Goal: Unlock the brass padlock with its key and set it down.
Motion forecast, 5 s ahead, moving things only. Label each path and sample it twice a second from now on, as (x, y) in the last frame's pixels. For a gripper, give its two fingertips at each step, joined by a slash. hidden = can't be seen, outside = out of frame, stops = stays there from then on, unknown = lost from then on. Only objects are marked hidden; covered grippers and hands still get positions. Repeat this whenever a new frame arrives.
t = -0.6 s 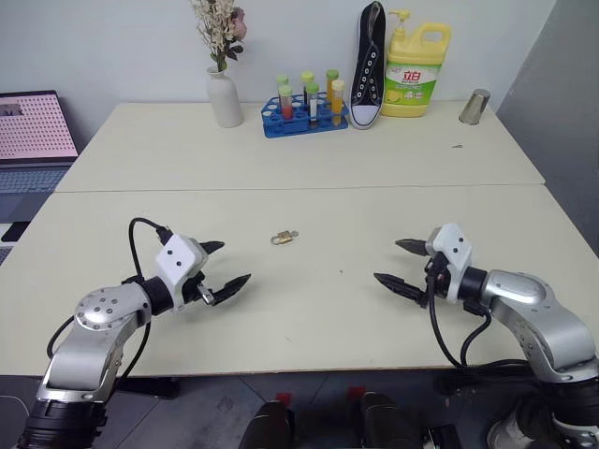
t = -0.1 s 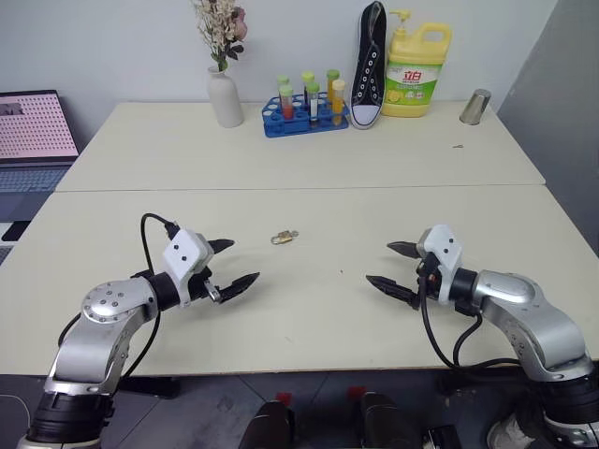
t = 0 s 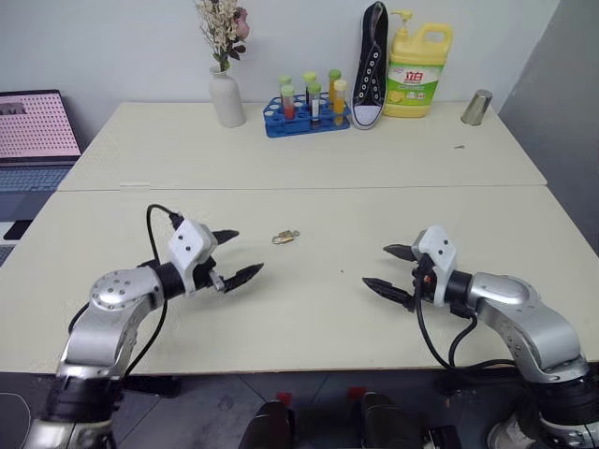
brass padlock: (282, 238) (282, 236) (280, 234) (280, 240) (307, 253) (311, 257) (316, 261) (317, 264) stops
small key: (293, 234) (293, 232) (292, 232) (291, 239) (321, 250) (326, 255) (331, 260) (333, 263) stops
left gripper: (240, 233)/(264, 264) (262, 221)/(283, 250) (282, 216)/(297, 239) (289, 234)/(294, 246) (320, 242)/(323, 259) (325, 246)/(325, 263) (330, 249)/(328, 267) (332, 253)/(330, 270) stops
right gripper: (383, 249)/(362, 279) (381, 251)/(356, 278) (379, 252)/(352, 276) (378, 247)/(351, 272) (368, 253)/(344, 284) (354, 256)/(338, 277) (340, 259)/(332, 270) (335, 261)/(331, 268) (334, 257)/(330, 269) (331, 260)/(329, 269) (331, 263)/(330, 266)

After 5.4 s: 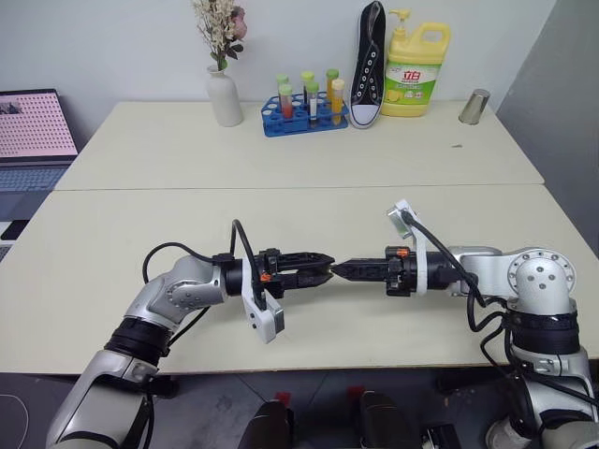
brass padlock: (319, 268) (318, 269) (321, 272) (321, 272) (319, 271) (323, 268) (330, 264) (326, 265) (328, 266) (330, 265) (332, 269)
left gripper: (335, 260)/(333, 275) (334, 260)/(332, 275) (336, 263)/(334, 279) (336, 264)/(333, 280) (333, 263)/(330, 280) (315, 242)/(323, 269) (298, 225)/(311, 249) (317, 258)/(322, 257) (318, 271)/(322, 267) (322, 265)/(326, 261) (316, 269)/(319, 275)
right gripper: (332, 268)/(330, 269) (332, 267)/(329, 272) (338, 260)/(329, 289) (326, 257)/(316, 282) (318, 265)/(313, 276) (324, 266)/(321, 272) (335, 263)/(333, 270) (332, 264)/(329, 272) (333, 264)/(331, 271) (335, 266)/(332, 274) (337, 270)/(334, 279)

